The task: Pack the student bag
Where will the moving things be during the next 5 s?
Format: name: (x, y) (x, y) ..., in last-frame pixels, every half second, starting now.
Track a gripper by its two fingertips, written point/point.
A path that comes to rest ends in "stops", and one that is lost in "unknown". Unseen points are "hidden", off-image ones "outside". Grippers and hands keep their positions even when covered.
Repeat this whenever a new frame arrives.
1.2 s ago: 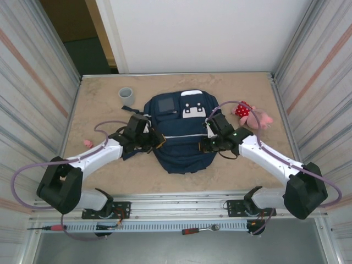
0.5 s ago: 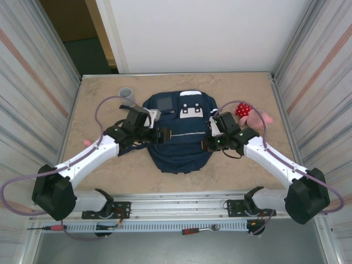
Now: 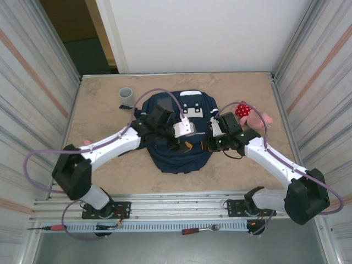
navy blue backpack: (180, 130) (180, 130) (179, 131) (179, 131) (179, 131) (180, 131) (186, 128) stops
robot's left gripper: (188, 130)/(191, 145) (195, 138)/(195, 140) (192, 140)/(192, 141) (191, 141)/(191, 142) (190, 138)/(190, 150) (162, 124)/(173, 132) (165, 134)/(177, 141) (169, 134)/(183, 140) (114, 112)/(136, 112) (102, 134)/(122, 134) (102, 122)/(121, 121)
robot's right gripper: (203, 146)/(203, 146) (204, 145)/(204, 145) (208, 139)/(208, 139) (205, 135)/(205, 136) (213, 124)/(220, 127) (194, 127)/(203, 128) (201, 135)/(209, 137) (212, 132)/(221, 135) (241, 108)/(262, 111) (236, 124)/(254, 125) (233, 112)/(251, 112)

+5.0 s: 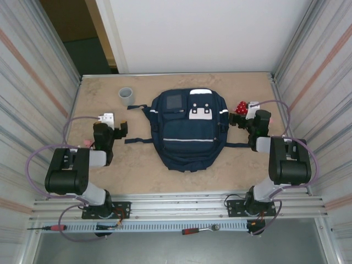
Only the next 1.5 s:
robot's right gripper: (233, 112)/(251, 112) (234, 108)/(252, 108) (234, 121)/(252, 123) (234, 121)/(252, 122)

